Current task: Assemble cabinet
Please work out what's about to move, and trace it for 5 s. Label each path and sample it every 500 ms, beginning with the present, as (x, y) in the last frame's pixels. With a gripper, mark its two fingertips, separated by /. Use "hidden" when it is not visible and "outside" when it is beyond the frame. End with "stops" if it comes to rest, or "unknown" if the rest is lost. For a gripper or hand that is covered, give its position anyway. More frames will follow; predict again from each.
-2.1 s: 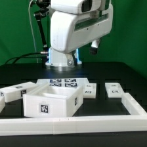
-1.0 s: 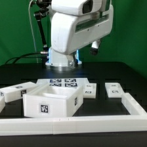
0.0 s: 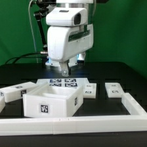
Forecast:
white cabinet body: (54, 100) (54, 100) (54, 100) (54, 100) (54, 100) (53, 100) (53, 100) (58, 101) (68, 102) (77, 104) (83, 104)
gripper: (67, 75)/(79, 67) (70, 81)/(80, 73) (68, 89)/(78, 81) (68, 96)/(77, 86) (67, 98)/(77, 90) (71, 94)/(72, 93) (72, 94)/(72, 94) (74, 93)/(74, 93) (76, 93)/(76, 93) (84, 96)/(84, 95) (86, 96)/(86, 96)

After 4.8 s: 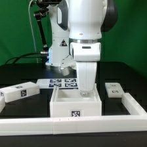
white cabinet body: (76, 104) (95, 105) (106, 105) (110, 105) stops
white cabinet door: (114, 90) (114, 90) (114, 90) (114, 90) (114, 90) (114, 90) (114, 90) (114, 90) (115, 90) (117, 90) (118, 90)
gripper: (84, 96)/(83, 95) (97, 96)/(97, 96) (112, 97)/(111, 97) (113, 96)/(112, 96) (113, 94)/(109, 86) (109, 81)/(107, 74) (113, 83)/(112, 76) (114, 85)/(112, 78) (114, 92)/(113, 84) (114, 89)/(113, 86) (113, 88)/(113, 88)

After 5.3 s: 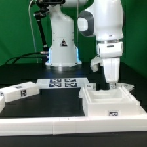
white cabinet door: (118, 90) (119, 90) (120, 90) (120, 90) (120, 90) (119, 89) (117, 87) (111, 82) (110, 82) (108, 83) (109, 81)
gripper: (113, 88)/(113, 88) (117, 86)/(118, 83) (118, 88)/(122, 81) (118, 89)/(123, 82) (122, 89)/(124, 86) (123, 88)/(123, 87) (118, 84)/(118, 83) (113, 79)/(113, 79) (110, 81)/(110, 80) (109, 81)/(109, 80) (111, 78)/(111, 78)

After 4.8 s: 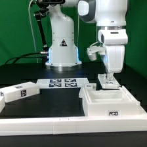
white cabinet door: (109, 82) (110, 81) (109, 82) (109, 82) (110, 83) (111, 84) (112, 86) (114, 89) (116, 94) (117, 96) (116, 96)
gripper: (110, 79)/(110, 78) (111, 79)/(111, 78) (110, 79)/(109, 79) (110, 80)/(109, 79) (110, 82)/(110, 81) (112, 82)/(112, 81) (113, 84)/(113, 83) (114, 86)/(114, 86) (118, 92)/(117, 91) (118, 94)/(118, 93) (114, 92)/(110, 86)

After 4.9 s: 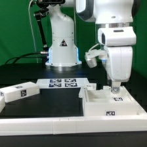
white cabinet door: (88, 91) (88, 91) (88, 91) (88, 91) (88, 91) (88, 91) (88, 91) (89, 89) (91, 85) (92, 81) (92, 80)
gripper: (115, 92)/(113, 89) (111, 81)/(105, 74) (102, 67)/(100, 64) (93, 76)/(94, 73) (91, 84)/(92, 79) (90, 89)/(91, 83) (89, 90)/(90, 86) (90, 88)/(90, 87) (93, 82)/(93, 81) (94, 74)/(94, 74) (93, 78)/(92, 77)

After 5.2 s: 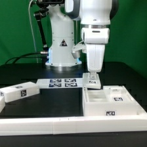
white cabinet door: (92, 81) (93, 82) (94, 82) (93, 83) (92, 83) (92, 84) (92, 84) (93, 87) (95, 90) (97, 93) (99, 97)
gripper: (93, 78)/(93, 78) (94, 79)/(94, 79) (95, 80)/(95, 79) (94, 80)/(94, 80) (93, 81)/(93, 80) (93, 81)/(93, 80) (92, 81)/(92, 81) (92, 83)/(92, 82) (95, 87)/(95, 86) (97, 91)/(97, 90) (99, 95)/(99, 94)

